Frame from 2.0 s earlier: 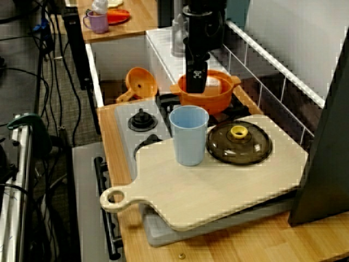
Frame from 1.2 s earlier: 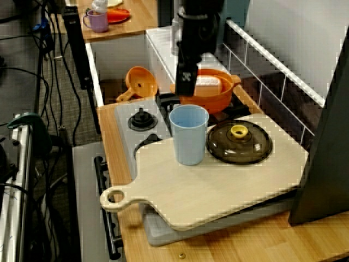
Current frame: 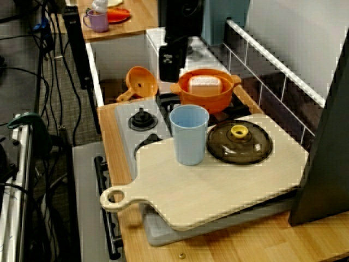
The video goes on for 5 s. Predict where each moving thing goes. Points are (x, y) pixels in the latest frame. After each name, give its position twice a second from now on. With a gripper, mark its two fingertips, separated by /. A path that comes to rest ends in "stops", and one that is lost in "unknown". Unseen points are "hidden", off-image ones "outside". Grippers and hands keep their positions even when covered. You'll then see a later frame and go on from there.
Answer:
black robot gripper: (168, 81)/(173, 71) (142, 97)/(151, 81) (137, 122)/(139, 107) (133, 130)/(133, 115) (127, 137)/(130, 119) (122, 144)/(127, 122) (126, 137)/(128, 116) (128, 137)/(130, 116) (134, 150)/(134, 126) (144, 155)/(147, 126) (165, 147)/(163, 122)

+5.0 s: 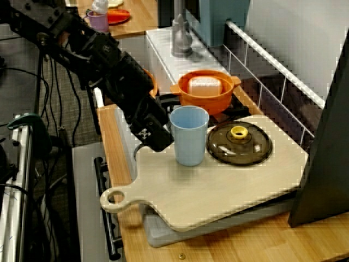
light blue plastic cup: (189, 135) (193, 131) (193, 131) (193, 131) (195, 130) (198, 128) (196, 127) (191, 129) stops
black robot gripper: (165, 147)/(163, 122) (180, 142)/(175, 115) (181, 144)/(175, 116) (181, 143)/(175, 116) (184, 138)/(179, 112) (188, 132)/(182, 109) (185, 127)/(179, 106) (171, 114)/(169, 99) (160, 100)/(159, 87) (172, 92)/(167, 81) (183, 97)/(178, 85)

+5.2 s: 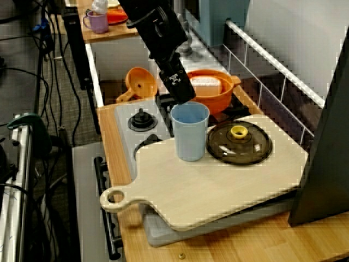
light blue plastic cup: (190, 130) (190, 130) (190, 130) (190, 130) (191, 129) (189, 121) (184, 109) (184, 89) (190, 67) (195, 61) (198, 61)
black robot gripper: (188, 101)/(183, 88) (187, 108)/(182, 95) (193, 112)/(188, 100) (197, 117)/(192, 105) (196, 122)/(191, 109) (192, 116)/(188, 103) (187, 103)/(184, 91) (185, 81)/(183, 70) (189, 59)/(188, 49) (195, 59)/(195, 47) (198, 61)/(199, 47)

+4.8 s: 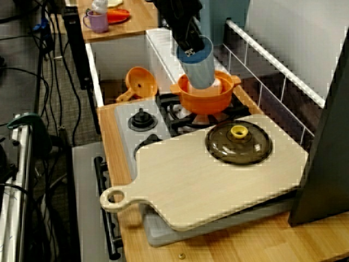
light blue plastic cup: (197, 62) (198, 59) (198, 52) (199, 46) (197, 45) (197, 44) (197, 44) (194, 50) (190, 56) (186, 59) (184, 56)
black robot gripper: (198, 62)/(199, 48) (199, 59)/(200, 46) (199, 54)/(200, 40) (199, 48)/(201, 34) (197, 50)/(199, 35) (197, 50)/(200, 34) (197, 52)/(201, 34) (193, 60)/(197, 40) (188, 67)/(193, 46) (183, 71)/(188, 49) (181, 62)/(186, 45)

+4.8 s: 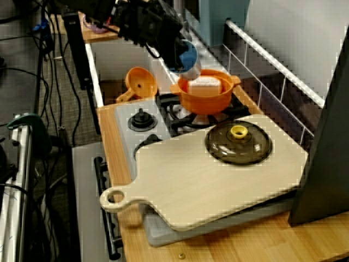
light blue plastic cup: (184, 60) (185, 51) (192, 39) (196, 35) (194, 42) (186, 54) (174, 73) (168, 93) (165, 112) (161, 131) (163, 150)
black robot gripper: (180, 69)/(186, 49) (183, 51)/(186, 38) (192, 35)/(193, 25) (198, 29)/(197, 20) (195, 32)/(194, 23) (185, 43)/(184, 33) (174, 62)/(173, 51) (167, 84)/(168, 72) (162, 103)/(166, 91) (157, 122)/(164, 110) (158, 144)/(167, 130)

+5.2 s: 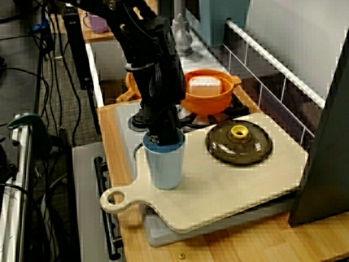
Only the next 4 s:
black robot gripper: (159, 152)/(169, 139) (164, 148)/(173, 137) (173, 129)/(178, 118) (182, 110)/(184, 99) (191, 91)/(189, 80) (215, 106)/(214, 93) (230, 122)/(228, 108) (238, 131)/(234, 115) (246, 141)/(239, 123)

